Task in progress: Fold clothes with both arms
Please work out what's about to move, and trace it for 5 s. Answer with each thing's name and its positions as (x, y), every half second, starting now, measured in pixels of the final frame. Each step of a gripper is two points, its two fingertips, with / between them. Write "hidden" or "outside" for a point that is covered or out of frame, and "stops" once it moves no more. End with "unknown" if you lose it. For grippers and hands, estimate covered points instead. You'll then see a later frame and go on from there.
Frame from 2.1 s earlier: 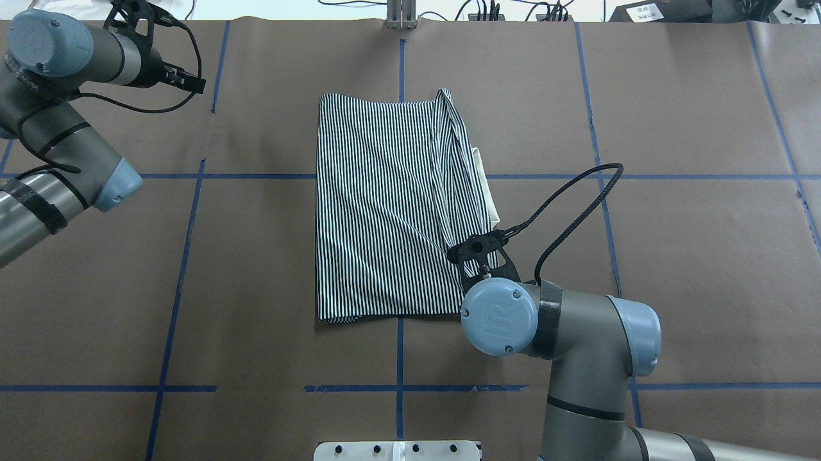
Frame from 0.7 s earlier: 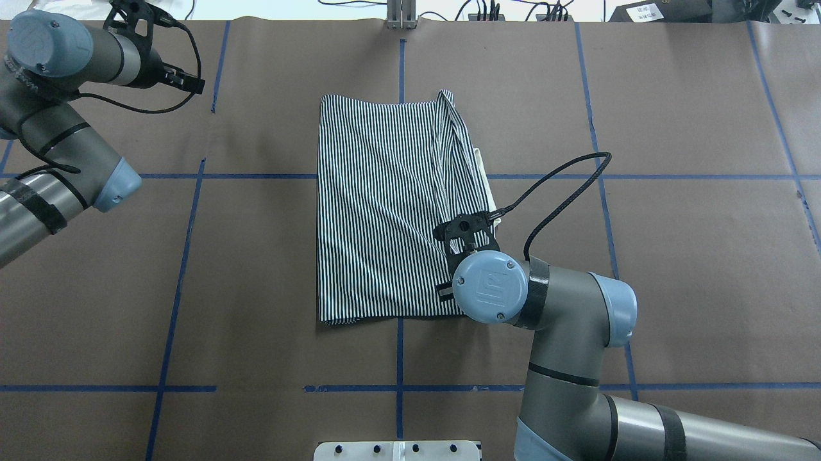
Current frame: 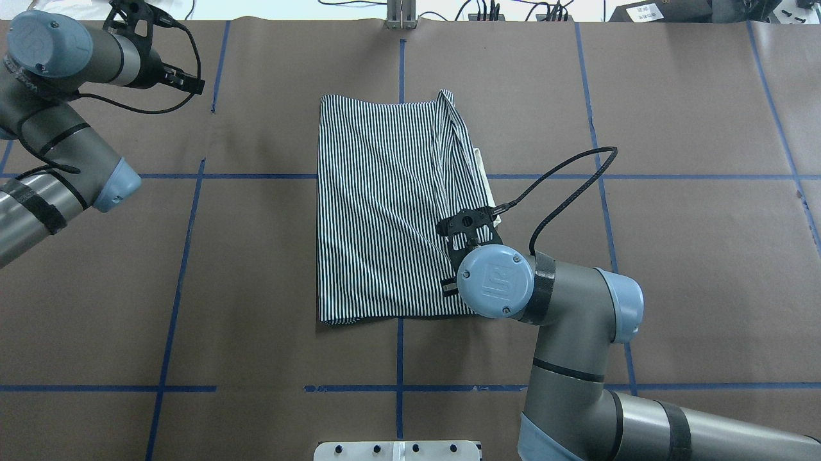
robot's right gripper: (477, 277)/(477, 277) (499, 278)/(499, 278) (497, 281)/(518, 276) (470, 240)/(519, 232) (440, 186)/(476, 183) (425, 162)/(454, 160) (430, 161)/(451, 160) (445, 162)/(445, 162) (464, 164)/(464, 164) (473, 167)/(478, 166) (469, 156)/(509, 150)

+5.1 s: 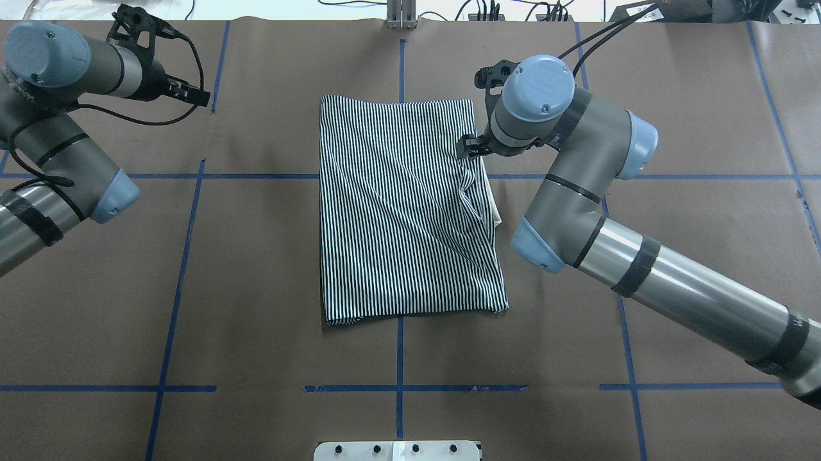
robot's left gripper: (169, 81)/(209, 98) (222, 152)/(262, 159) (285, 248)/(325, 242) (306, 290)/(344, 277) (332, 301)/(343, 295) (332, 307)/(346, 300) (332, 310)/(346, 303) (335, 311)/(345, 306) (341, 309)/(342, 309) stops
robot's right gripper: (474, 157)/(516, 151) (525, 177)/(572, 173) (528, 192)/(575, 197) (527, 201)/(570, 211) (526, 202)/(570, 213) (527, 203)/(570, 213) (526, 204)/(569, 215) (522, 207)/(566, 218) (475, 230)/(513, 246) (457, 261)/(493, 278) (456, 282)/(492, 298)

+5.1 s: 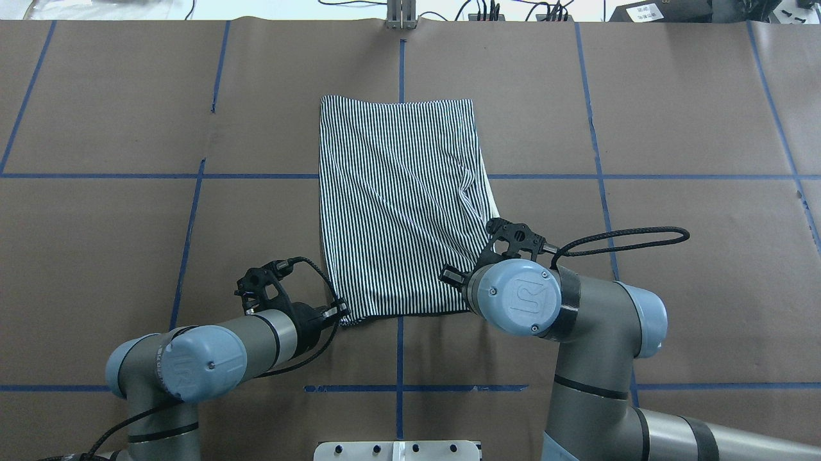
striped shirt: (407, 210) (407, 210) (407, 210) (407, 210) (407, 210) (405, 214) (399, 230) (405, 270) (405, 257) (403, 246) (404, 240)
robot's left gripper: (344, 310)/(344, 309) (344, 309)/(345, 309) (345, 309)/(346, 309) (345, 309)/(346, 309) (345, 309)/(346, 309) (346, 309)/(347, 308) (341, 318)/(342, 317) (324, 337)/(325, 336) (324, 314)/(325, 313) (320, 246)/(321, 246) (321, 196)/(322, 196)
robot's right gripper: (456, 283)/(491, 299) (457, 283)/(489, 297) (459, 282)/(490, 295) (461, 282)/(490, 294) (469, 286)/(478, 289) (469, 286)/(470, 286) (470, 289)/(471, 290) (486, 320)/(487, 321) (468, 277)/(469, 277) (454, 218)/(455, 219) (447, 204)/(448, 204)

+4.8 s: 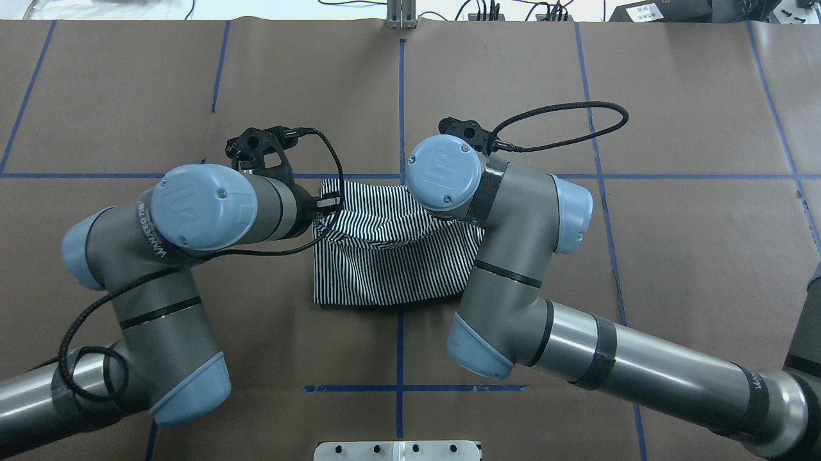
robot's left gripper: (321, 211)/(322, 211) (317, 190)/(317, 190) (316, 189)/(318, 189) (273, 170)/(311, 172) (254, 161)/(301, 165) (254, 161)/(300, 165) (254, 161)/(300, 165) (257, 166)/(304, 169) (297, 203)/(342, 203) (315, 217)/(360, 217) (306, 191)/(350, 191)
robot's right gripper: (446, 205)/(448, 206) (450, 205)/(451, 205) (450, 206)/(453, 206) (421, 200)/(456, 208) (398, 228)/(446, 233) (410, 230)/(456, 230) (435, 174)/(479, 174) (471, 120)/(517, 117) (472, 113)/(518, 111) stops

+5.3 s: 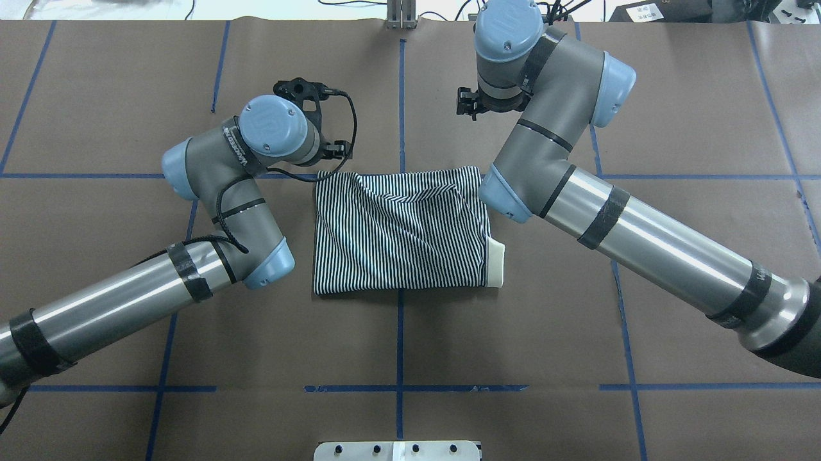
robot's left gripper: (296, 153)/(339, 155) (280, 128)/(324, 133) (265, 124)/(308, 133) (263, 124)/(306, 133) (263, 124)/(306, 133) (262, 124)/(306, 133) (263, 124)/(307, 133) (258, 127)/(302, 137) (209, 133)/(256, 147) (56, 100)/(109, 128) outside
robot's right gripper: (475, 116)/(522, 114) (468, 127)/(514, 125) (427, 172)/(464, 176) (435, 190)/(457, 192) (444, 189)/(452, 190) (455, 178)/(456, 178) (466, 171)/(467, 171) (452, 157)/(482, 159) (509, 136)/(559, 134) (661, 144)/(716, 131) (811, 170)/outside

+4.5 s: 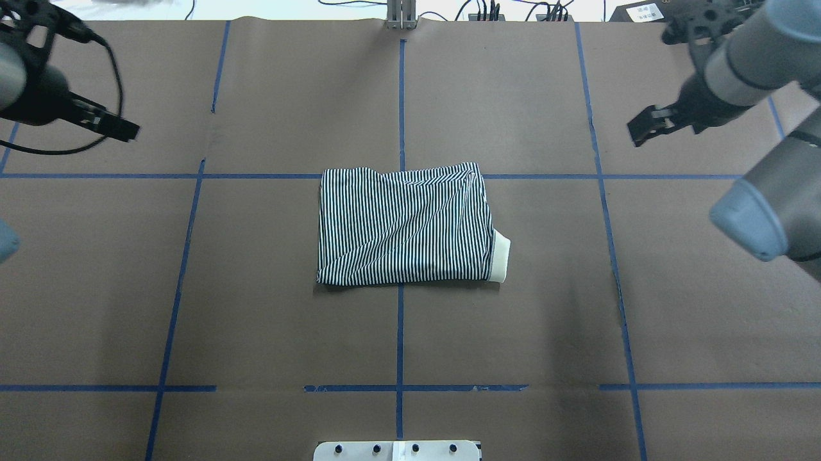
robot's left gripper: (47, 98)/(100, 127) outside outside outside outside outside outside outside outside outside outside
robot's right gripper: (669, 145)/(724, 132) (816, 171)/outside outside outside outside stops

